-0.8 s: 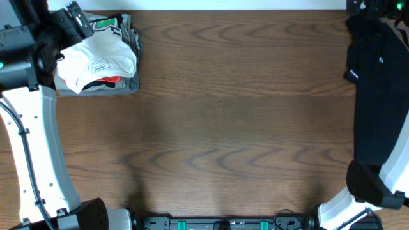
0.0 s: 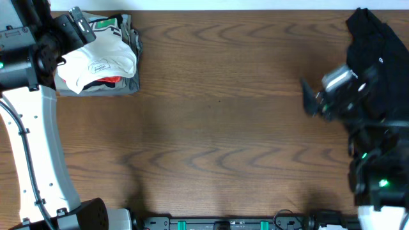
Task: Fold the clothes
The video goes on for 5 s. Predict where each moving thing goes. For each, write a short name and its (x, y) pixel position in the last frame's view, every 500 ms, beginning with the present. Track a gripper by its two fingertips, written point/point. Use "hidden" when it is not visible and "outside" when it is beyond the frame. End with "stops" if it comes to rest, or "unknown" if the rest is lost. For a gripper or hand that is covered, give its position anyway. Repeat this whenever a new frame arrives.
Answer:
robot's left gripper: (49, 37)/(85, 22) (49, 37)/(85, 22) (49, 37)/(85, 22) (49, 37)/(85, 22) (49, 37)/(85, 22) (49, 38)/(85, 23) (81, 54)/(116, 44) (112, 103)/(144, 99) (116, 123)/(147, 121) (118, 131)/(149, 130) (114, 129)/(146, 128)
robot's right gripper: (298, 85)/(337, 59) (288, 126)/(324, 110) (291, 130)/(327, 123) (295, 130)/(332, 124) stops

